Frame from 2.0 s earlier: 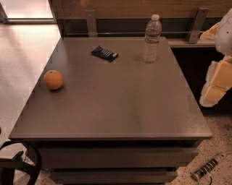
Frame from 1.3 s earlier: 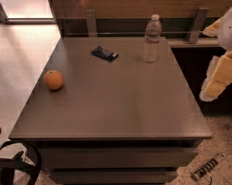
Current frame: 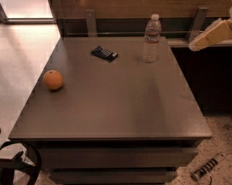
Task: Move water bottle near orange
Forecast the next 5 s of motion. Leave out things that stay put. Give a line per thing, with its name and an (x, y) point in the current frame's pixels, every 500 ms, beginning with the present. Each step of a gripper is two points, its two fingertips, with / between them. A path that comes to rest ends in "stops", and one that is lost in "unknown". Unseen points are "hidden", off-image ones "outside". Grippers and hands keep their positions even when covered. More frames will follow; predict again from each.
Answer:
robot gripper with yellow fingers: (193, 47)/(224, 0) (183, 45)/(206, 0) (179, 44)/(199, 0) (176, 42)/(193, 4) (169, 39)/(183, 9) (161, 40)/(173, 13) (154, 42)/(163, 19) (148, 44)/(155, 24) (142, 45)/(148, 29) (144, 42)/(147, 33) (143, 40)/(146, 33)

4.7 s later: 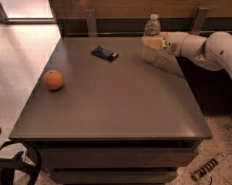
clear plastic water bottle: (151, 39) (150, 38) (149, 36) (145, 37) (136, 40) (128, 43) (114, 52) (103, 60) (98, 63) (89, 66) (78, 66)
robot gripper with yellow fingers: (144, 41)/(147, 34) (143, 39)/(146, 33) (142, 37)/(145, 31) (138, 37)/(141, 31) (129, 42)/(132, 35) (120, 46)/(123, 38) (106, 55)/(109, 47) (95, 64)/(99, 54) (89, 66)/(93, 57) (80, 69)/(85, 60) (69, 70)/(74, 60)

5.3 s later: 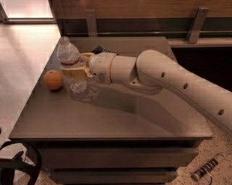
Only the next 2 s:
clear plastic water bottle: (72, 66) (71, 68) (70, 71) stops
robot gripper with yellow fingers: (63, 70)/(68, 60) (62, 73)/(67, 62) (61, 75)/(67, 65) stops

